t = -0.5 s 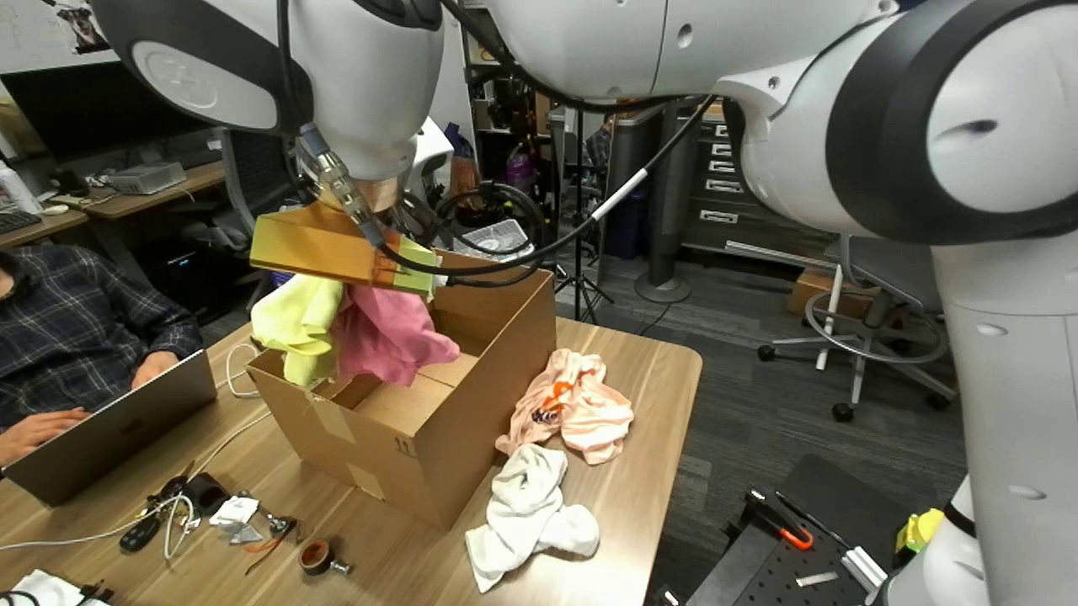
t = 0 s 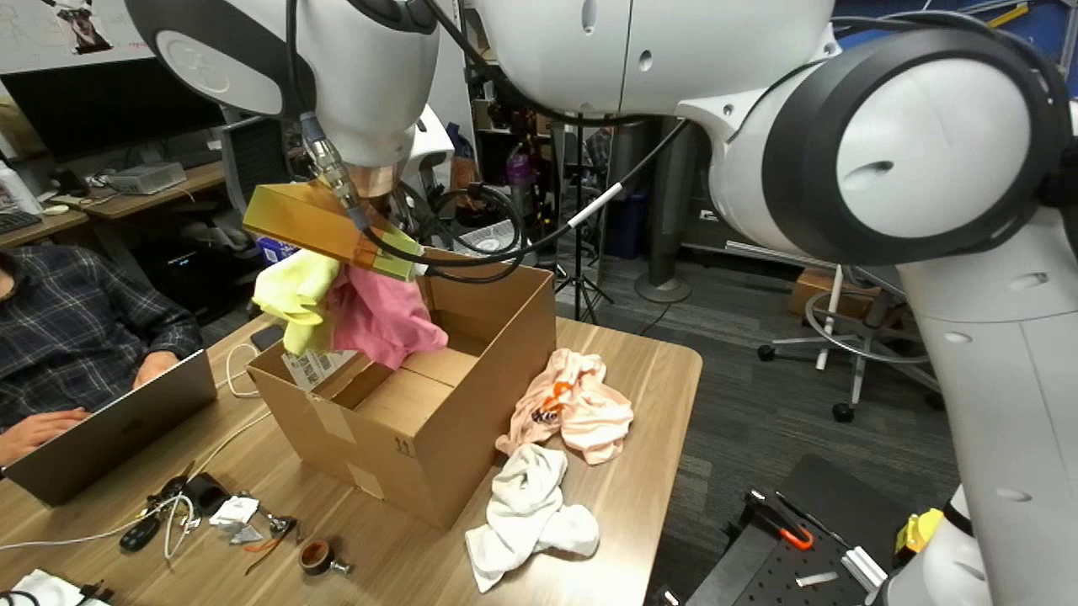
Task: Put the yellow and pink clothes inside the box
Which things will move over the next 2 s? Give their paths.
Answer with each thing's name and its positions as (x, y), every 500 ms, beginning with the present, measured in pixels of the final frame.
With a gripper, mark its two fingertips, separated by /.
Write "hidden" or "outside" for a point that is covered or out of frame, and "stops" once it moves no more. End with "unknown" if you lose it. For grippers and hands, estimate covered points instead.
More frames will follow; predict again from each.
yellow cloth: (296, 300) (344, 361) (382, 417) stops
pink cloth: (382, 316) (414, 373) (416, 407) stops
gripper: (349, 244)/(343, 242) (364, 240)/(341, 230) (389, 251)/(328, 231) (453, 274)/(389, 265) (519, 260)/(459, 261)

